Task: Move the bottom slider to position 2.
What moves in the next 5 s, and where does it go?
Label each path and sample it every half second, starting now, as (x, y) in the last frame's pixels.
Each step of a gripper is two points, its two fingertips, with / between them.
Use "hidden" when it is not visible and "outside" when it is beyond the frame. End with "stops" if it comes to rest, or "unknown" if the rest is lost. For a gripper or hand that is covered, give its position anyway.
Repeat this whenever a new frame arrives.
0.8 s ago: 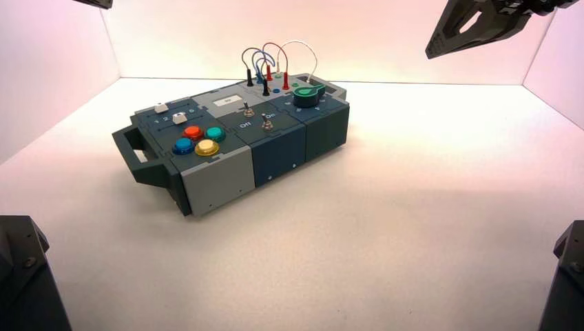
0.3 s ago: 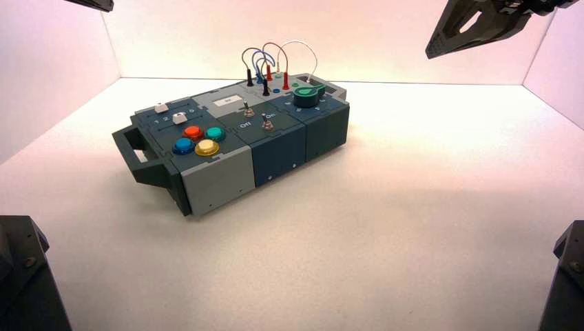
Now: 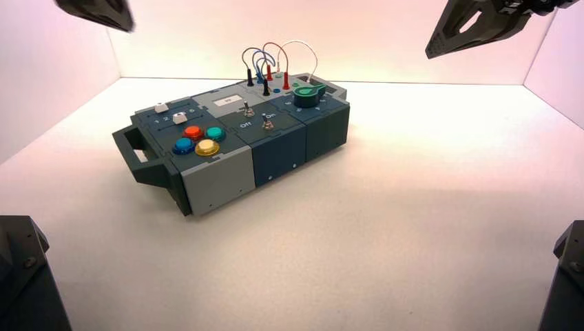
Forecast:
white slider knob: (180, 118) (180, 118) (180, 118) (180, 118) (180, 118) (178, 118) (177, 119) (175, 119) (170, 121) (164, 123) (163, 123)
robot's left gripper: (120, 20)/(120, 20) (167, 56)/(167, 56) (182, 80)/(182, 80) (188, 98)/(188, 98) (187, 108)/(187, 108) (187, 110)/(187, 110) (184, 111)/(184, 111) (182, 112)/(182, 112) (178, 116)/(178, 116) (175, 116)/(175, 116) (186, 99)/(186, 99)
robot's right gripper: (436, 47)/(437, 47) (436, 48)/(436, 48) (436, 47)/(437, 47) (439, 39)/(439, 39) (440, 34)/(441, 34) stops

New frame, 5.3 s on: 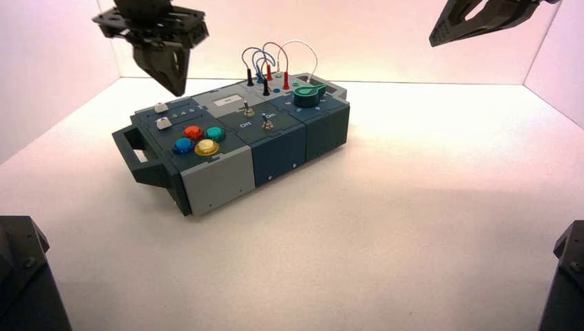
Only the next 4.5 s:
robot's left gripper: (177, 87)/(177, 87) (155, 100)/(155, 100) (146, 107)/(146, 107) (141, 123)/(141, 123) (146, 122)/(146, 122) (151, 123)/(151, 123) (151, 122)/(151, 122) (151, 122)/(151, 122) (147, 114)/(147, 114) (134, 93)/(134, 93)

